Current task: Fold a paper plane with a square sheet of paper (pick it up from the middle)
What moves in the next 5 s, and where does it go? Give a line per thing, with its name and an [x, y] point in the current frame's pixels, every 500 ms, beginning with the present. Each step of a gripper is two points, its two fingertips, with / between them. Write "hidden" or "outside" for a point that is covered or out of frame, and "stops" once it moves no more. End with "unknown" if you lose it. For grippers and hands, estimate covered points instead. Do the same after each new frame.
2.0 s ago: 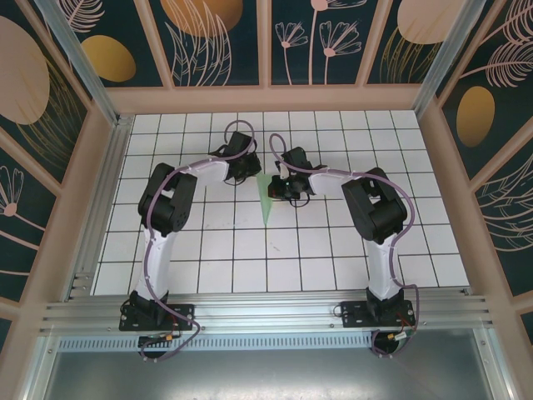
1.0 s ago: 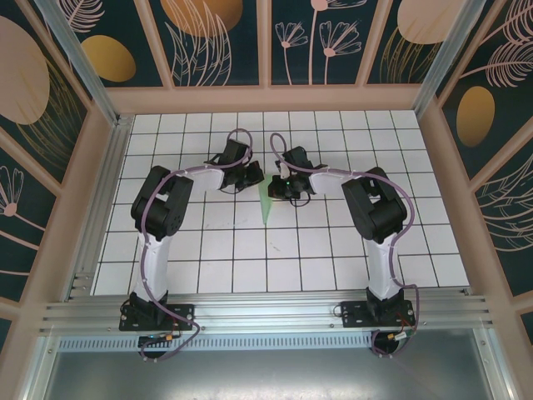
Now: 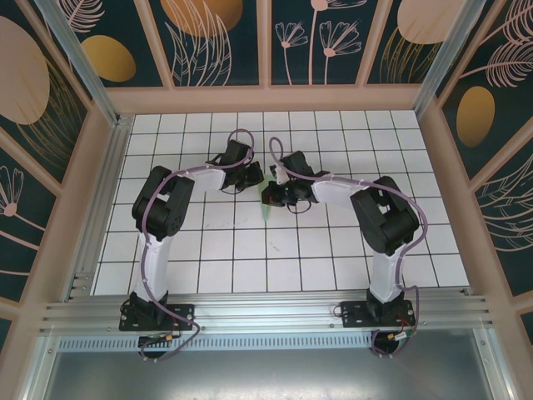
robot's left gripper: [260, 178]/[260, 178] [259, 178]/[260, 178] [259, 178]/[260, 178] [259, 178]/[260, 178] [260, 179]/[262, 178] [262, 194]/[262, 194] [265, 206]/[266, 206] [263, 209]/[263, 208] [257, 194]/[258, 194] [258, 188]/[259, 188] [258, 182]/[259, 182]
robot's right gripper: [262, 201]/[263, 201] [262, 208]/[262, 208] [263, 218]/[263, 219] [263, 220]/[263, 220] stops

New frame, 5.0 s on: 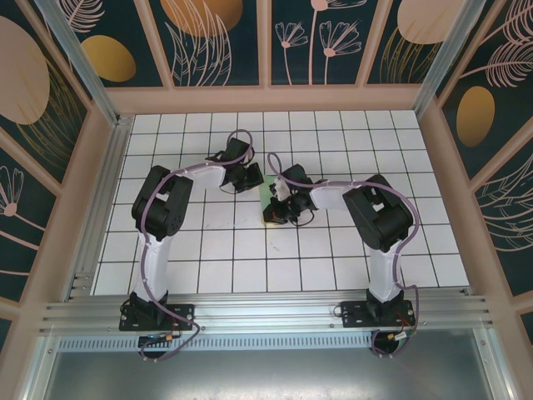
robot's left gripper: [258, 182]/[259, 181] [254, 168]/[255, 168] [221, 135]/[233, 131] [222, 172]/[241, 169] [257, 190]/[273, 192] [260, 188]/[273, 190] [260, 192]/[261, 192] [251, 186]/[251, 186] [256, 191]/[256, 190] [253, 202]/[253, 201] [253, 202]/[253, 201]
robot's right gripper: [265, 223]/[265, 223] [265, 223]/[265, 223] [259, 197]/[268, 198] [288, 164]/[311, 173] [316, 177]/[336, 194] [317, 180]/[336, 197] [314, 179]/[333, 197] [311, 181]/[330, 197] [289, 185]/[307, 196] [267, 191]/[278, 196] [262, 195]/[272, 198]

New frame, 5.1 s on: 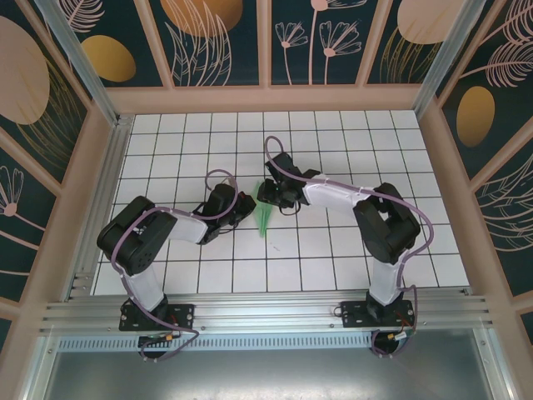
green paper plane: [264, 205] [263, 206] [264, 207] [264, 208] [264, 209] [264, 209] [264, 209] [265, 207] [263, 203] [267, 201] [279, 185]
robot's left gripper: [253, 202]/[253, 202] [251, 201]/[252, 200] [234, 216]/[242, 213] [231, 220]/[239, 216] [224, 219]/[233, 214] [219, 220]/[228, 215] [219, 220]/[228, 215] [219, 220]/[228, 216] [219, 222]/[228, 217] [219, 222]/[228, 217] [216, 218]/[230, 211]
robot's right gripper: [262, 197]/[272, 199] [267, 199]/[270, 200] [272, 200]/[272, 200] [261, 202]/[272, 205] [259, 212]/[272, 215] [261, 217]/[270, 219] [263, 219]/[269, 221] [265, 216]/[270, 217] [265, 213]/[271, 214] [264, 213]/[270, 213] [274, 196]/[274, 196]

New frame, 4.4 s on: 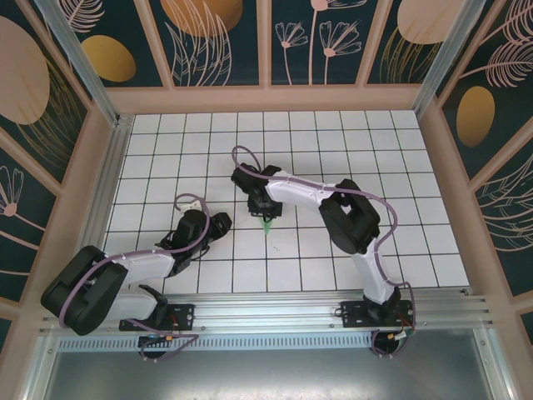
green paper plane: [264, 204] [277, 188] [290, 172] [296, 166] stops
robot's left gripper: [219, 222]/[228, 217] [218, 222]/[230, 216] [205, 206]/[223, 195] [203, 208]/[223, 196] [203, 207]/[223, 195] [174, 181]/[199, 166] [131, 189]/[159, 173] [127, 196]/[157, 184] [136, 186]/[166, 179] [139, 186]/[168, 179] [140, 183]/[170, 178]
robot's right gripper: [263, 213]/[270, 213] [270, 206]/[271, 206] [299, 175]/[300, 175] [297, 177]/[301, 177] [294, 173]/[302, 172] [325, 123]/[355, 132] [377, 172]/[405, 188] [366, 183]/[396, 191] [362, 179]/[391, 185] stops

